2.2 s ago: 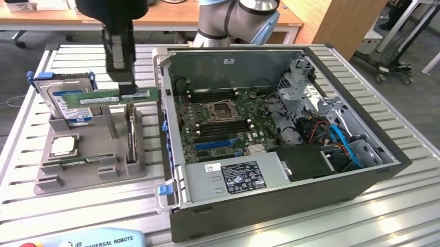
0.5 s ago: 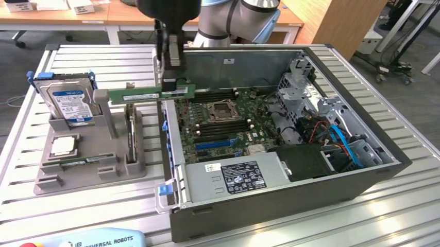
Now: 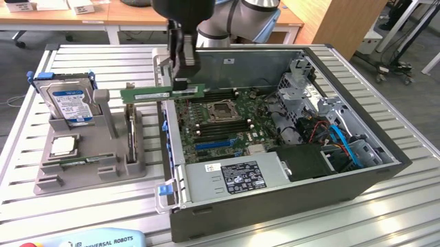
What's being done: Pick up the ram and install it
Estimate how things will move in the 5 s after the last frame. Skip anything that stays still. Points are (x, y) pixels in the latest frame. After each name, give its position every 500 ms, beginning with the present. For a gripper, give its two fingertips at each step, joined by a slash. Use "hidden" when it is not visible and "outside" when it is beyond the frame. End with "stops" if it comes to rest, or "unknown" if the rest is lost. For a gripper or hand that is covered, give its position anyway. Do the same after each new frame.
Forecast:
green RAM stick: (163, 93) (174, 92) (184, 92) (193, 91) (203, 91) (211, 90) (219, 90) (227, 89) (236, 89) (244, 88) (248, 87)
black robot gripper: (180, 91)/(180, 88) (190, 90)/(190, 87) (200, 89)/(200, 86) (210, 88)/(209, 86) (219, 88)/(219, 85) (227, 87)/(227, 85) (236, 87)/(235, 84) (244, 86)/(243, 84) (252, 86)/(252, 83) (260, 85)/(259, 83) (264, 84)/(263, 82)

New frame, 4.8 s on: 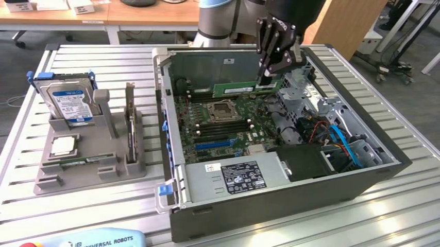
green RAM stick: (248, 88) (247, 86) (246, 85) (245, 83) (243, 78) (240, 74) (238, 70) stops
black robot gripper: (264, 85)/(263, 82) (263, 83)/(262, 80) (262, 81)/(261, 79) (261, 80)/(261, 77) (258, 75)/(258, 72) (256, 70)/(255, 68) (253, 67)/(252, 64) stops

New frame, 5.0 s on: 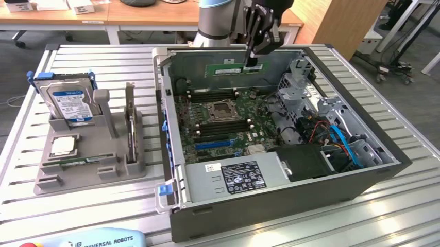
green RAM stick: (236, 70) (235, 73) (234, 77) (234, 80) stops
black robot gripper: (251, 67)/(250, 64) (250, 71)/(249, 68) (249, 74)/(248, 71) (248, 76)/(247, 73) stops

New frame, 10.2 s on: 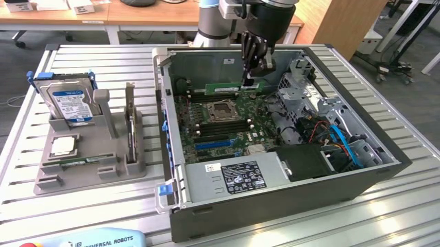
green RAM stick: (234, 89) (234, 91) (233, 94) (233, 96) (233, 99) (232, 101) (231, 103) (231, 104) (230, 106) stops
black robot gripper: (248, 86)/(247, 83) (247, 88)/(247, 86) (247, 91)/(246, 88) (246, 94)/(245, 91) (245, 96)/(244, 94) (244, 98)/(244, 96) (244, 100)/(243, 98) (243, 102)/(243, 99) (243, 104)/(242, 101) (243, 106)/(242, 103) (242, 107)/(241, 105)

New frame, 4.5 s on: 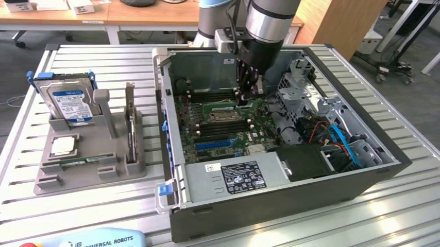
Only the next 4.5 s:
green RAM stick: (230, 108) (230, 109) (230, 111) (230, 113) (229, 113) (229, 114) (229, 115) stops
black robot gripper: (243, 106)/(242, 103) (242, 107)/(241, 105) (241, 109)/(240, 106) (241, 110)/(240, 108) (240, 111)/(239, 109) (240, 112)/(239, 110) (240, 113)/(239, 111) stops

